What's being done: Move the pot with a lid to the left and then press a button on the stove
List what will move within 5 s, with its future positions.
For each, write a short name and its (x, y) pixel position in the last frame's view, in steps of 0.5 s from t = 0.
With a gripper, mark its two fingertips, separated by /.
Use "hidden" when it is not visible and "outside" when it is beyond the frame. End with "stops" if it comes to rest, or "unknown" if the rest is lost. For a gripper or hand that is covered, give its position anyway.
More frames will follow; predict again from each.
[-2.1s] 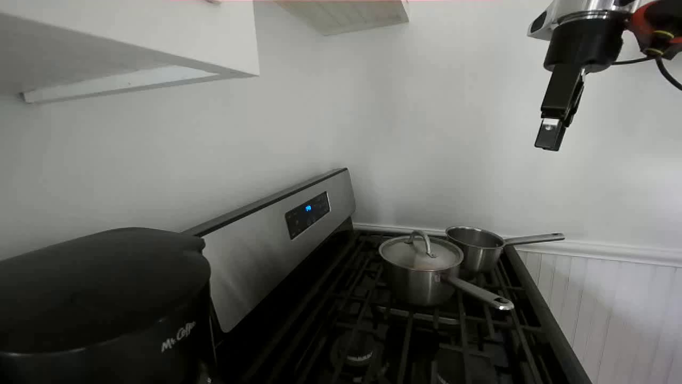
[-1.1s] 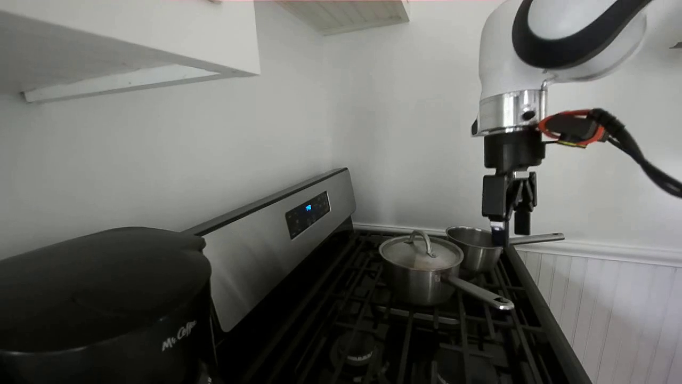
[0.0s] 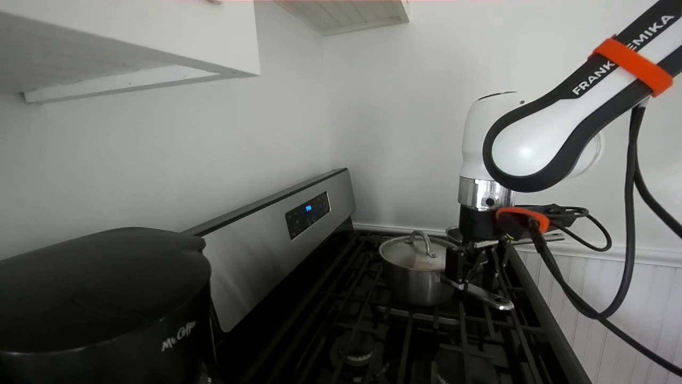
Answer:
steel pot with lid: (425, 271) (425, 271) (421, 273) (405, 280) (388, 290) (374, 300) (369, 308) (366, 313) stops
gripper: (486, 288)/(460, 298) (474, 294)/(464, 298) (473, 294)/(463, 297) (463, 299)/(454, 305) (451, 303)/(444, 309) (445, 309)/(441, 316) (442, 317)/(439, 325) (446, 321)/(443, 329) (452, 316)/(447, 333) (451, 261)/(441, 278) (465, 201)/(446, 199)

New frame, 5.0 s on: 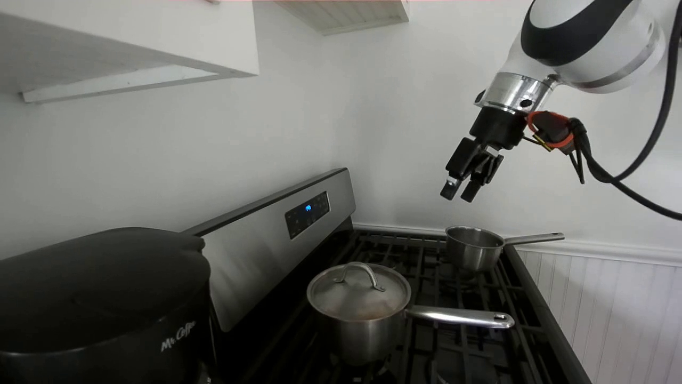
gripper: (465, 201)/(446, 199) (463, 200)/(441, 191) (448, 203)/(423, 184) (400, 208)/(377, 184) (366, 222)/(350, 203) (336, 224)/(332, 219) (324, 222)/(324, 222) (317, 220)/(317, 220) (314, 223)/(314, 222) stops

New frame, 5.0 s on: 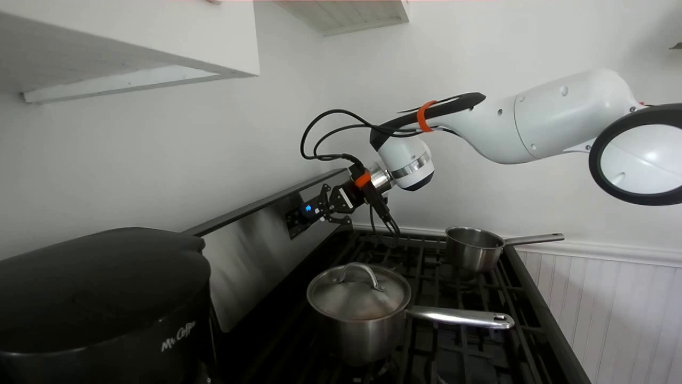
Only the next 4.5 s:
gripper: (311, 223)/(311, 223) (311, 224)/(310, 223) (314, 228)/(314, 227) (325, 223)/(325, 223) (335, 205)/(334, 205) (354, 202)/(346, 196) (381, 199)/(359, 184) (410, 193)/(385, 177) (440, 184)/(415, 170) (466, 174)/(443, 162)

